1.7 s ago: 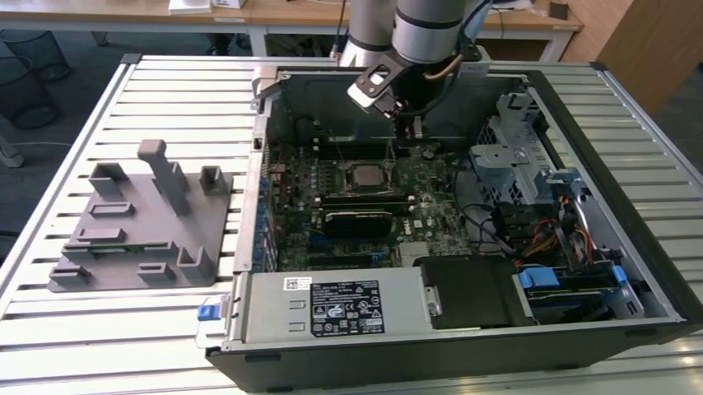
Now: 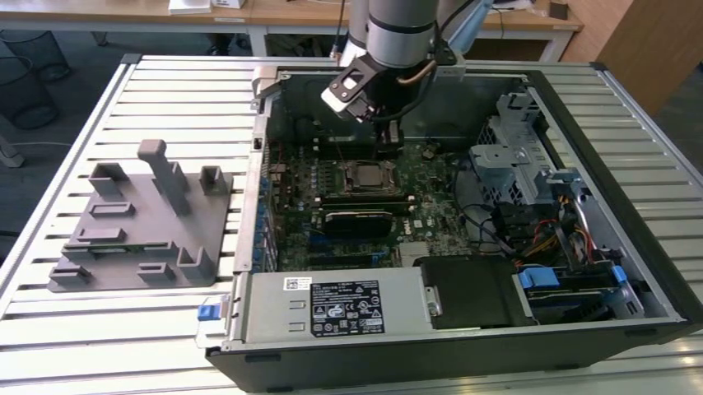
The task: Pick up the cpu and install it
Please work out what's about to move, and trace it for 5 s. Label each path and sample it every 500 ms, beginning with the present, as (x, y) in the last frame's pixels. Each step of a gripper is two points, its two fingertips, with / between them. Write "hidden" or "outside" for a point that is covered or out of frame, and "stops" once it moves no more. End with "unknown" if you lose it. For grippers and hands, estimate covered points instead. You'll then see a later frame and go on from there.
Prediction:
gripper: (379, 165)/(379, 165) (374, 167)/(374, 166) (373, 167)/(373, 167) (371, 168)/(371, 168) (369, 168)/(369, 168) (364, 169)/(364, 169) (359, 170)/(359, 170) (358, 174)/(358, 173) (356, 177)/(356, 177) stops

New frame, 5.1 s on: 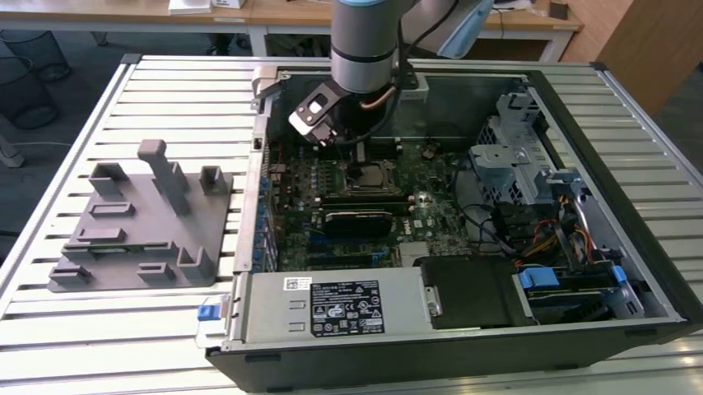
gripper: (353, 181)/(353, 180) (353, 183)/(353, 182) (353, 183)/(353, 183) (353, 184)/(353, 184) (353, 183)/(353, 183) (353, 182)/(353, 182) (353, 180)/(353, 180) (359, 181)/(359, 180) (366, 180)/(366, 180) stops

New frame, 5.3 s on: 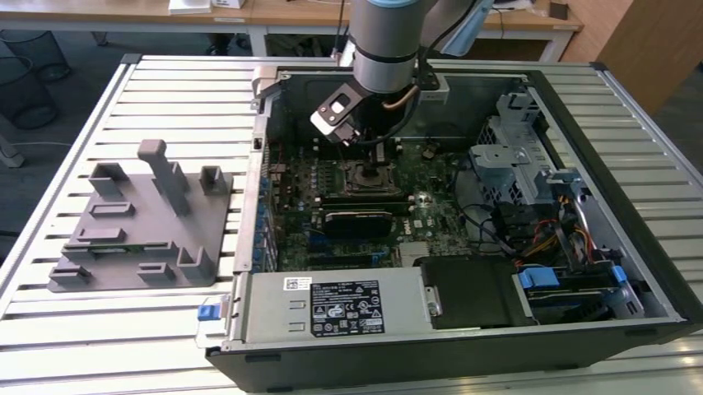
gripper: (369, 180)/(369, 180) (369, 179)/(369, 179) (370, 174)/(369, 174) (370, 168)/(370, 168) (370, 160)/(370, 160) (368, 150)/(368, 150) stops

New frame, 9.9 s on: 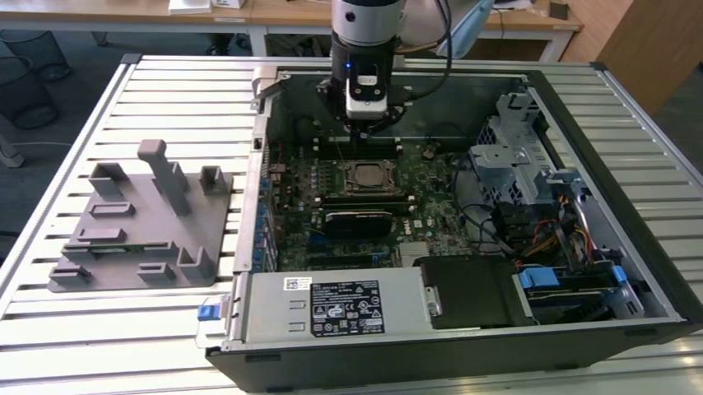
gripper: (357, 154)/(356, 154) (356, 155)/(356, 155) (356, 155)/(356, 155) (356, 155)/(356, 155) (356, 156)/(356, 156) (353, 157)/(353, 157) (340, 157)/(340, 157) (336, 158)/(335, 158) (332, 158)/(332, 158) (325, 156)/(325, 156) (325, 151)/(325, 151)

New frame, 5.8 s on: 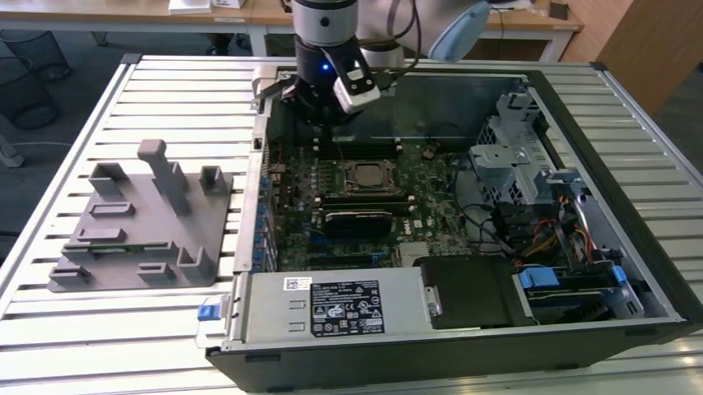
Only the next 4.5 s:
metal CPU socket lever: (339, 155) (347, 155) (355, 155) (361, 155) stops
gripper: (328, 149)/(327, 149) (340, 148)/(339, 148) (351, 148)/(350, 148) (351, 146)/(351, 146) (352, 148)/(351, 148) (356, 151)/(355, 151) (360, 151)/(360, 151) stops

